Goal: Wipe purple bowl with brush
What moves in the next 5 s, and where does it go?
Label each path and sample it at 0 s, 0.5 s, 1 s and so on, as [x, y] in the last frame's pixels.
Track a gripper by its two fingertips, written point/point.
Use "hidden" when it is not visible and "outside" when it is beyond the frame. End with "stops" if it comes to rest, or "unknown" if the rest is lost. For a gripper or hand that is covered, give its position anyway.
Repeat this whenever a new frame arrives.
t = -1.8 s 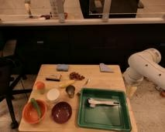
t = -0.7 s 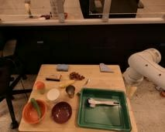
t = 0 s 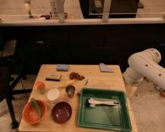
robot's right gripper: [126, 94]/[121, 76] [126, 94]/[121, 76] [126, 94]/[121, 76] [122, 94]/[118, 76] [118, 98]/[115, 79] [118, 103]/[116, 84] [117, 106]/[115, 88] [116, 109]/[112, 90] [115, 110]/[111, 91] [114, 110]/[110, 92] [112, 110]/[108, 93]

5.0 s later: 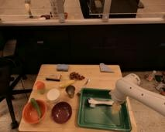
white dish brush: [102, 102] [102, 102] [102, 102] [102, 102] [102, 104] [102, 105] [101, 105] [101, 104] [103, 101] [100, 99] [96, 99]
robot's right gripper: [112, 110]/[108, 93] [109, 113]/[105, 95] [109, 114]/[104, 97] [110, 113]/[106, 98] [109, 107]/[108, 104] [109, 106]/[109, 105] [110, 104]/[109, 103] [109, 102]/[109, 101] [110, 99]/[109, 98] [111, 96]/[110, 95] [105, 97]/[105, 95]

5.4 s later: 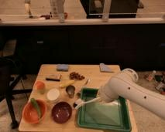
white dish brush: [88, 102] [86, 101] [85, 101] [80, 101] [72, 106] [69, 111] [69, 112] [70, 110] [67, 111] [66, 112] [70, 111]
robot's right gripper: [97, 98]/[97, 97] [98, 98]/[97, 97] [96, 98]/[96, 97] [91, 95]/[91, 94] [81, 99]/[80, 98] [78, 105]/[77, 104] [78, 106]/[77, 105] [80, 104]/[79, 103] [78, 101]/[77, 100] [74, 103]/[74, 102] [81, 103]/[80, 102]

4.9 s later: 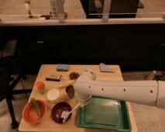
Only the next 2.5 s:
white dish brush: [70, 112] [71, 107] [67, 106] [65, 110] [70, 109] [72, 106]
robot's right gripper: [79, 104]/[78, 103] [82, 99]/[81, 98] [77, 98]/[76, 97] [74, 101]/[74, 100] [81, 101]/[81, 100] [82, 96]/[81, 95]

